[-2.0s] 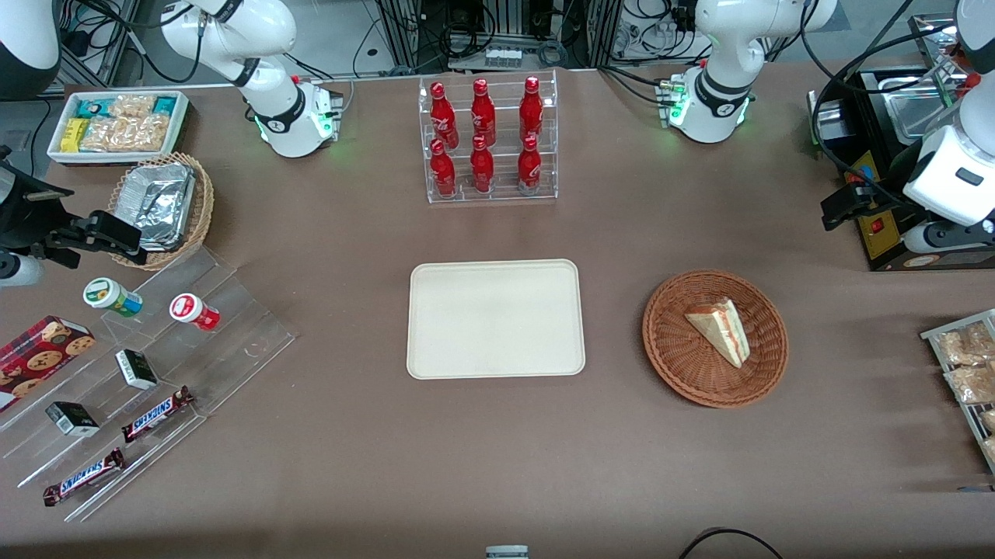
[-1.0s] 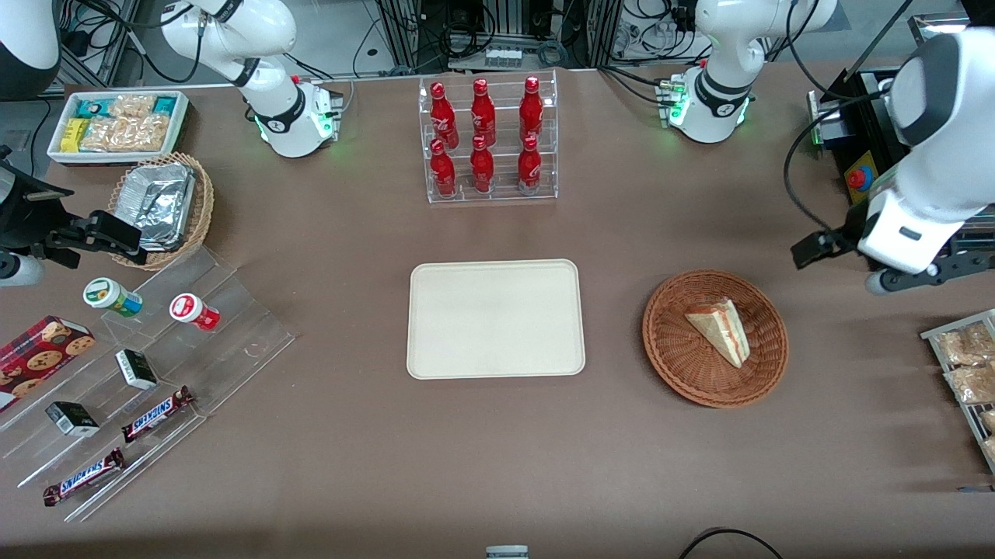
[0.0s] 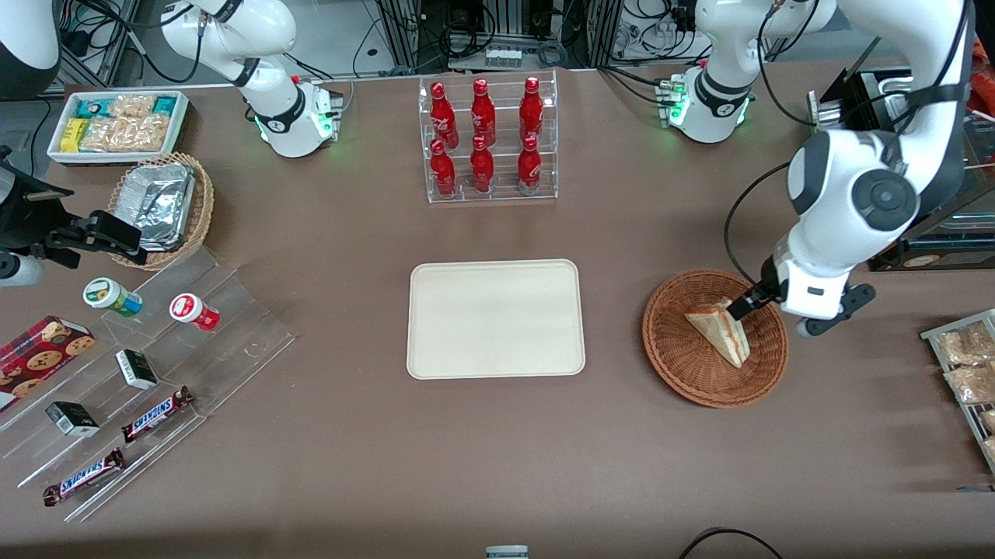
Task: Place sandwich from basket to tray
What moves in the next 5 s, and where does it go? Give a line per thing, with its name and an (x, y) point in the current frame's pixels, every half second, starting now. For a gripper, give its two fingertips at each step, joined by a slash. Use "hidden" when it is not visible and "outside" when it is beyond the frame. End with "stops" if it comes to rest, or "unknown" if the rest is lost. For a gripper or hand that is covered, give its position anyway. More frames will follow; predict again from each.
triangular sandwich: (721, 331) (721, 331) (721, 331) (721, 331) (723, 331) (728, 332) (714, 332) (673, 330) (614, 323) (557, 318) (536, 321)
gripper: (737, 314)/(774, 289) (715, 323)/(751, 300) (704, 327)/(739, 304) (707, 323)/(730, 308) (714, 319)/(723, 313) (730, 318)/(736, 314) (716, 311)/(722, 308) (668, 303)/(675, 301) (607, 289)/(615, 289) (553, 291)/(560, 291) (536, 301)/(543, 302)

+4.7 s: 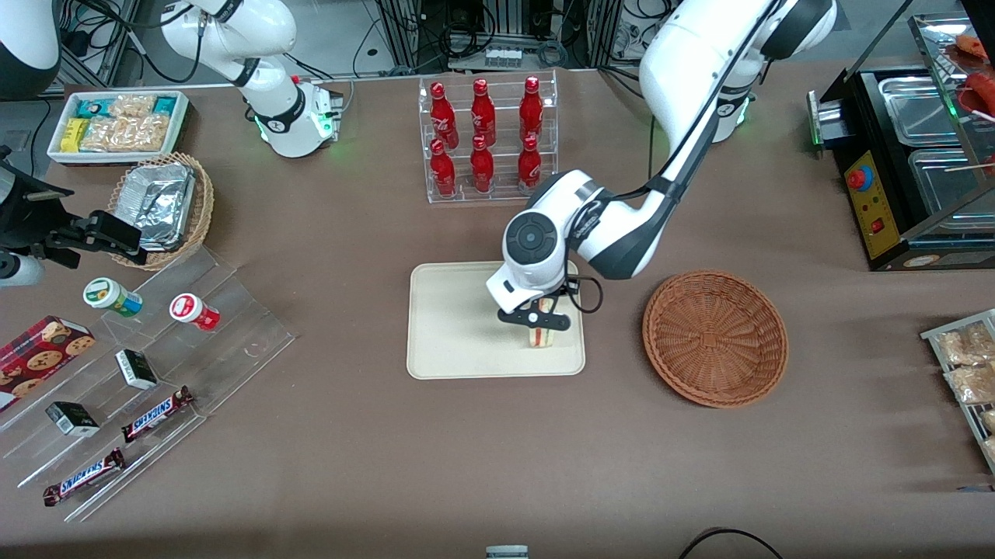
gripper: (543, 292)/(550, 293) (531, 308)/(538, 309) (530, 310)/(538, 311) (517, 308)/(551, 311) (512, 314)/(555, 315) (523, 328)/(569, 327) (557, 336)/(607, 332) (621, 333)/(676, 326) (727, 324)/(785, 311) (793, 280)/(856, 271) (815, 243)/(879, 236)

